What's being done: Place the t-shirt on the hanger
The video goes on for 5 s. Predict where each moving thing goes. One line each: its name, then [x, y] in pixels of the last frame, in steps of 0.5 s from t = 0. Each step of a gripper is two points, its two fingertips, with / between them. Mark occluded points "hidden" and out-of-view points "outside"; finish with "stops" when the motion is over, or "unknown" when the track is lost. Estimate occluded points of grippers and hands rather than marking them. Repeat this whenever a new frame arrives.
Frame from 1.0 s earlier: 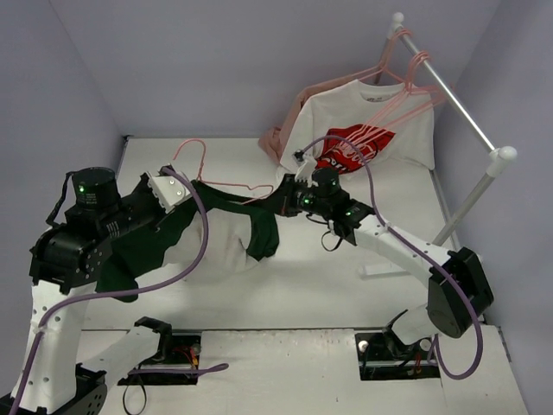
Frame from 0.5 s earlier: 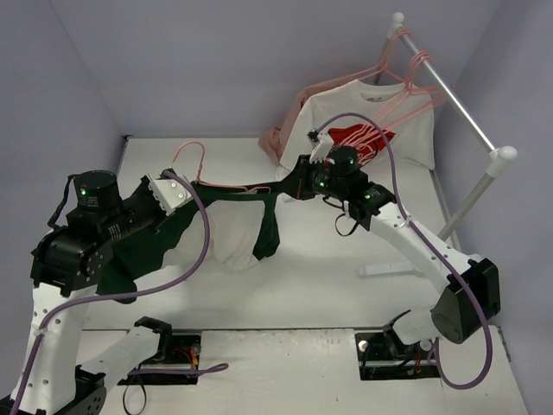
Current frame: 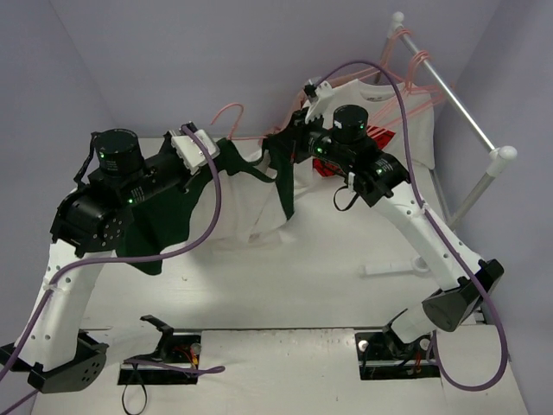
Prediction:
green and white t-shirt: [207, 201] [221, 199] [230, 231] [234, 236] [240, 231] [242, 231] [247, 232] [253, 229] [261, 225] [268, 221] [274, 208]
pink plastic hanger: [230, 147] [240, 148] [249, 184] [252, 191] [249, 187] [255, 190] [261, 192] [259, 189] [261, 186] [263, 176] [266, 158]
robot's left gripper: [214, 153]/[214, 153] [219, 138]/[219, 138] [239, 198]/[239, 198] [244, 199]/[244, 199] [237, 198]/[237, 198] [242, 203]/[242, 203] [248, 204]/[248, 204] [243, 198]/[243, 198] [220, 186]/[224, 193] [185, 173]/[197, 186] [127, 134]/[161, 146]
robot's right gripper: [267, 141]/[267, 141] [258, 126]/[258, 126] [258, 178]/[258, 178] [257, 185]/[258, 184] [272, 182]/[280, 173] [299, 171]/[308, 158] [293, 185]/[298, 170] [287, 198]/[287, 198] [298, 195]/[298, 195] [301, 192]/[301, 192] [299, 151]/[299, 151]

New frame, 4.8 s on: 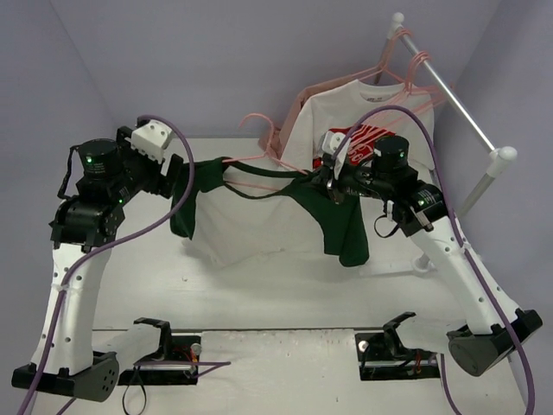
green and white t-shirt: [273, 217] [276, 191] [283, 186] [302, 251] [324, 241] [351, 222] [362, 213] [359, 208] [356, 203] stops
pink plastic hanger: [262, 168] [276, 139] [291, 130] [319, 191] [371, 194] [412, 178] [425, 161] [424, 151] [423, 142] stops
robot's left gripper: [149, 153]/[176, 167] [61, 103]/[108, 105] [52, 112]/[98, 108] [87, 124]/[127, 120] [91, 140]/[128, 134] [103, 139]/[139, 135] [117, 135]/[152, 132] [119, 139]/[153, 136] [116, 146]/[150, 143] [105, 152]/[141, 149] [97, 169]/[134, 166]
robot's right gripper: [302, 180]/[302, 179] [307, 84]/[307, 83] [318, 175]/[319, 174] [339, 234]/[339, 234] [377, 239]/[377, 239] [417, 209]/[417, 209] [409, 179]/[410, 179] [407, 168]/[408, 168] [382, 152]/[410, 170] [408, 150]/[445, 166] [434, 203]/[476, 213]

